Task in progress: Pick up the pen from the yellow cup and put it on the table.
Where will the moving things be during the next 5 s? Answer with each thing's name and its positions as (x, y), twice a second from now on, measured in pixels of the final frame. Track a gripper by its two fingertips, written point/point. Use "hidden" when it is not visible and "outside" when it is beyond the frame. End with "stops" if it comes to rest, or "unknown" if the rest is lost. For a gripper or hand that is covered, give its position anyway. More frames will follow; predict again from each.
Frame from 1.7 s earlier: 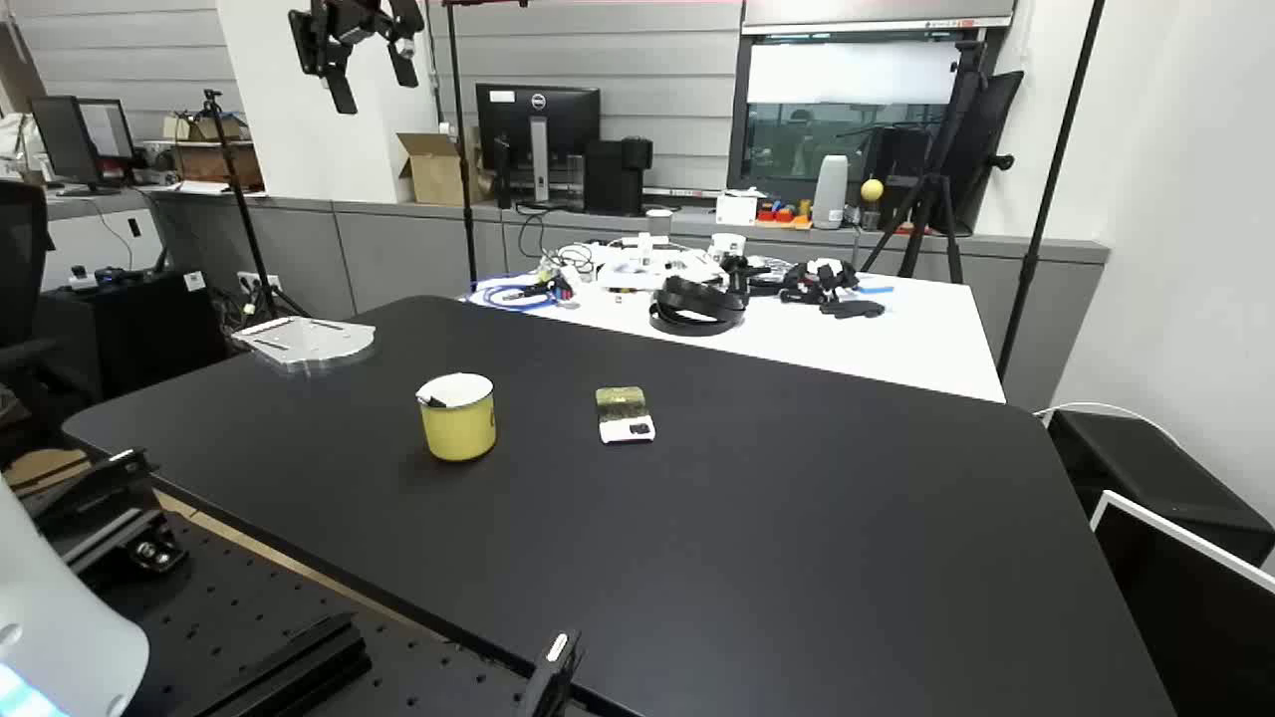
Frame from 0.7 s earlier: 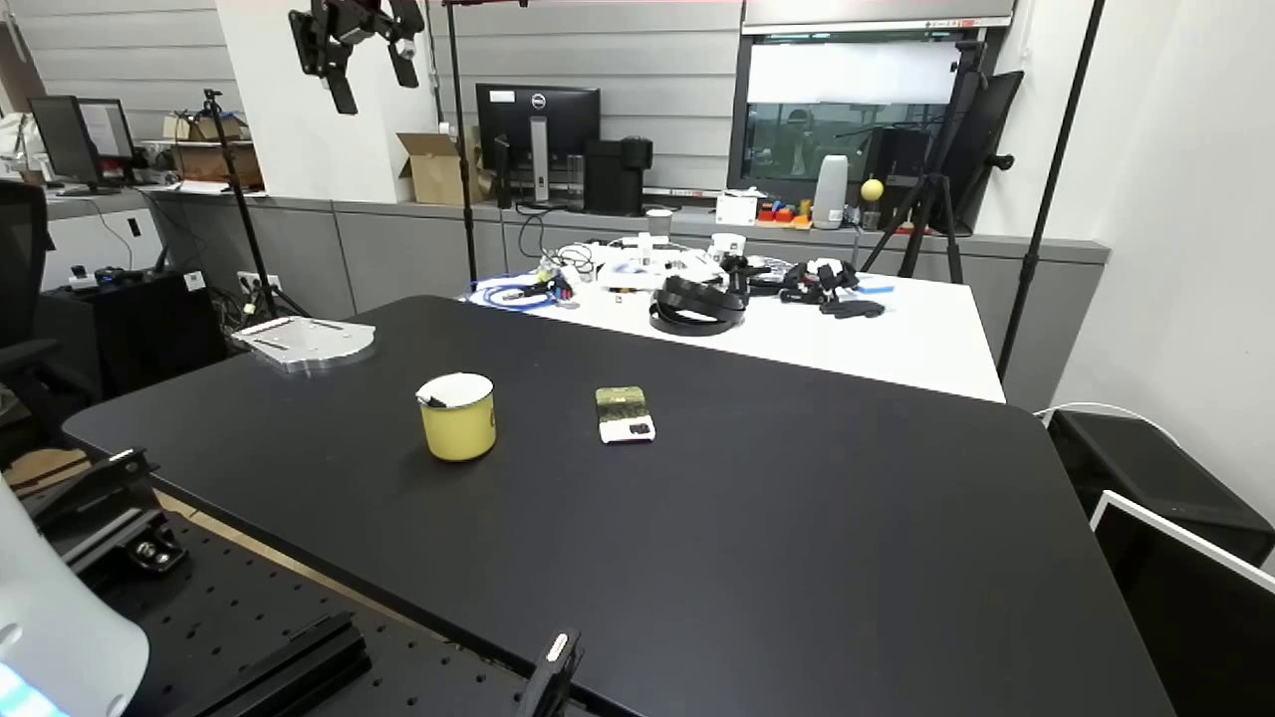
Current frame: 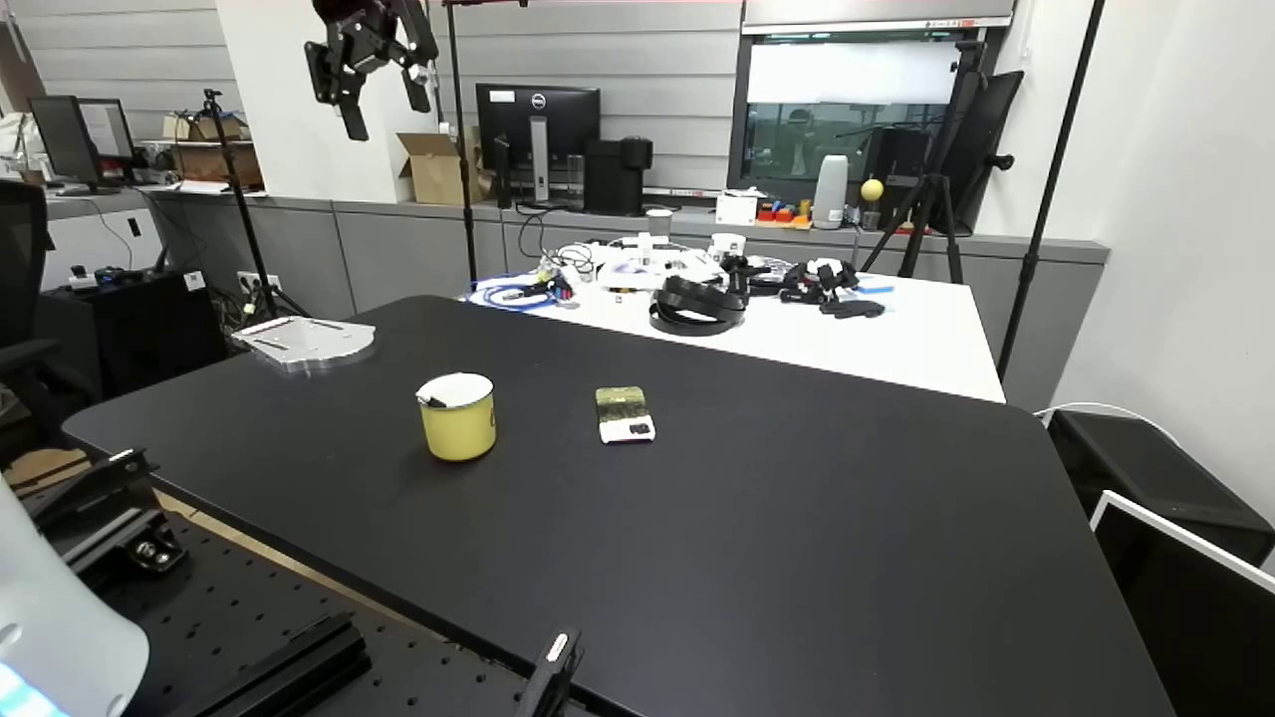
gripper: (420, 111)/(363, 137) (449, 159)/(392, 181) (453, 210)/(396, 227) (440, 262)/(383, 271) (432, 300)/(373, 299) (437, 336)/(375, 331) (435, 373)/(373, 365) (438, 384)/(379, 374) (436, 390)/(379, 379) (438, 394)/(380, 383) (441, 400)/(383, 388)

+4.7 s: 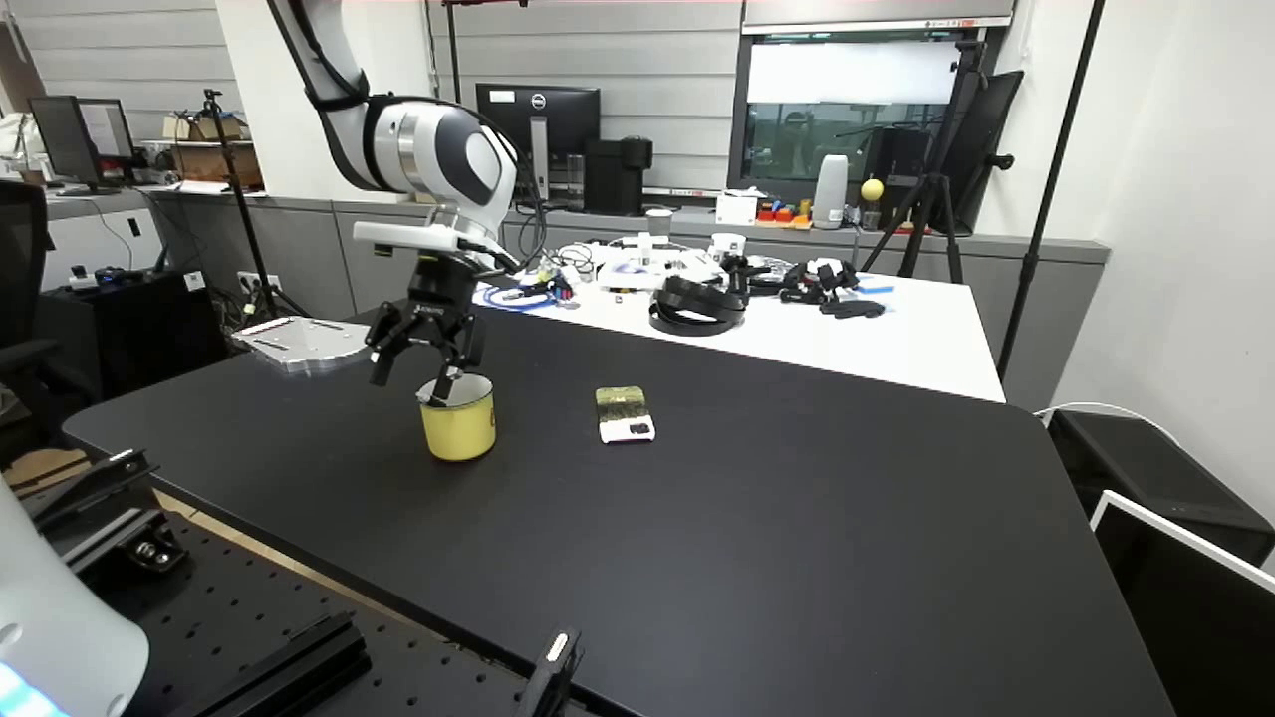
black and white marker pen: (448, 410) (447, 410) (446, 410) (446, 410) (449, 392) (456, 357) (465, 317) (478, 289) (497, 292) (508, 321) (519, 349)
gripper: (439, 397)/(382, 385) (434, 405)/(385, 395) (417, 409)/(397, 405) (411, 408)/(405, 407) (418, 391)/(412, 390) (430, 337)/(425, 336) (443, 290)/(438, 289) (459, 260)/(453, 259) (483, 273)/(478, 273) (499, 315)/(495, 315) (502, 351)/(499, 351)

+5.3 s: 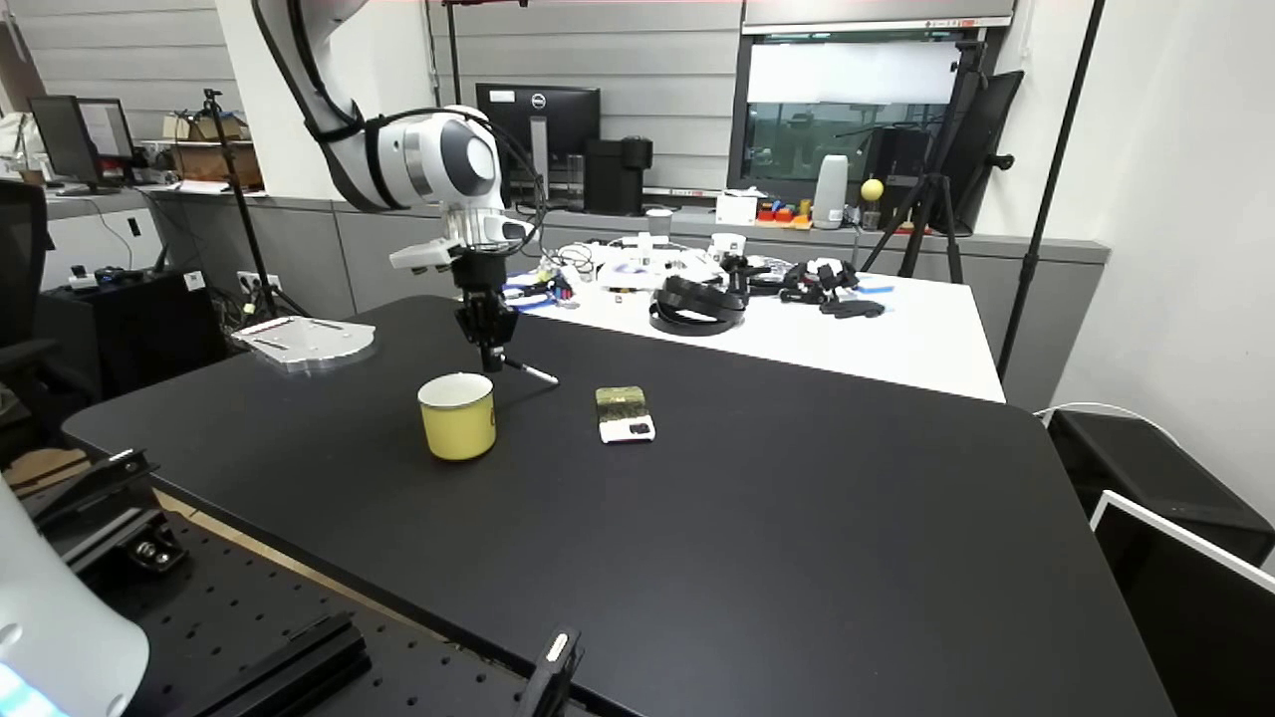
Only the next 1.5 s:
black and white marker pen: (526, 368) (526, 379) (526, 389) (526, 396)

